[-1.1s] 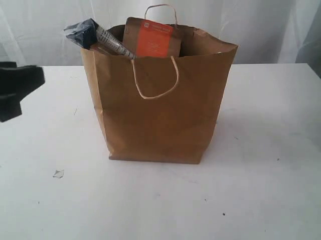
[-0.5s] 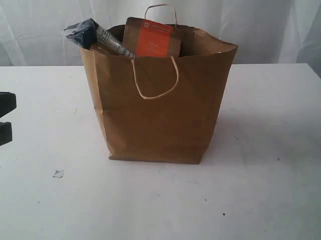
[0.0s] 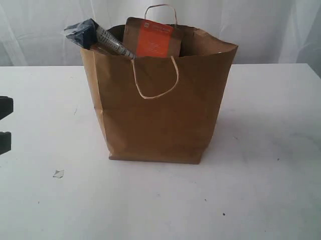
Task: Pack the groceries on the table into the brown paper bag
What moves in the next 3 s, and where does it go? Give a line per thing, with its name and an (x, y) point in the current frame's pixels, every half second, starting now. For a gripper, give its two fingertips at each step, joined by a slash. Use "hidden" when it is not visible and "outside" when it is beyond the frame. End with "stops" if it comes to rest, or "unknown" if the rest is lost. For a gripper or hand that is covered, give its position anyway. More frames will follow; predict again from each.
robot's left gripper: (8, 102)/(11, 102) (28, 155)/(30, 156) outside outside outside stops

